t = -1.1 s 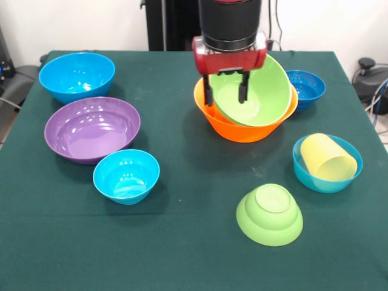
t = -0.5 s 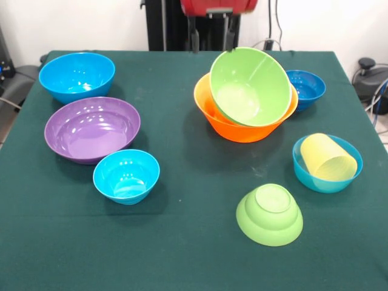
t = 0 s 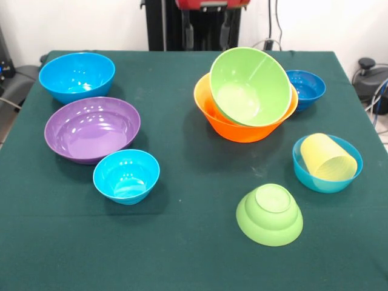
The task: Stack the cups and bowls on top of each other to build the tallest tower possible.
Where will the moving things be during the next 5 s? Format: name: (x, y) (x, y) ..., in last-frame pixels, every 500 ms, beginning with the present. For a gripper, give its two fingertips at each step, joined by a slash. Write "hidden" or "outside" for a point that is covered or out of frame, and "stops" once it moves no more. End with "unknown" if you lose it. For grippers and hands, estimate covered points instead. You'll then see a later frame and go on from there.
gripper: (223, 46)/(196, 47) (216, 71)/(192, 72) (219, 69)/(195, 71) (222, 68)/(198, 70) (221, 69)/(197, 71) (218, 73)/(195, 76) (217, 77)/(194, 80) (221, 83)/(199, 86) (225, 89)/(203, 92) (227, 90)/(206, 94) (218, 92)/(216, 92)

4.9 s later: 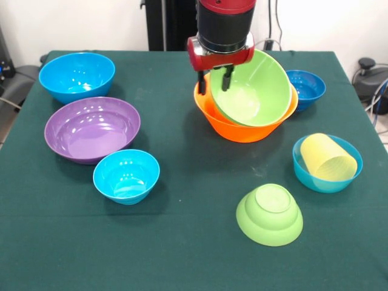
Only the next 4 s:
large light green bowl: (250, 87) (255, 87) (256, 80) (264, 69) (272, 61) (267, 60) (252, 61) (250, 61) (248, 58)
gripper: (225, 91)/(208, 94) (219, 91)/(219, 91) (220, 91)/(220, 91) (226, 77)/(226, 77) (236, 68)/(236, 68) (233, 66)/(233, 66) (216, 67)/(216, 67) (212, 67)/(212, 67) (210, 65)/(210, 65)

